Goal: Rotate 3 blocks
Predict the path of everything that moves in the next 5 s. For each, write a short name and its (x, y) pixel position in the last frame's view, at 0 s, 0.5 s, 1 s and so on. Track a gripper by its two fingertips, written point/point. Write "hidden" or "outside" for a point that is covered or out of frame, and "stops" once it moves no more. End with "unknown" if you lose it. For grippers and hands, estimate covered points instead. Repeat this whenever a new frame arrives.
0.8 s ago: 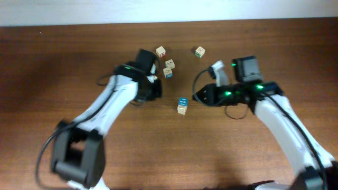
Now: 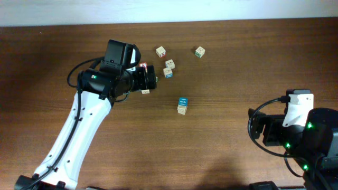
robot's left gripper: (128, 81)/(155, 77) (128, 81)/(155, 77) (128, 81)/(155, 77) (127, 80)/(153, 76) (89, 71)/(120, 69) (85, 111)/(115, 111) (87, 120)/(117, 120) stops
robot's right gripper: (250, 115)/(283, 114) (240, 114)/(269, 110) (236, 117)/(263, 113) stops

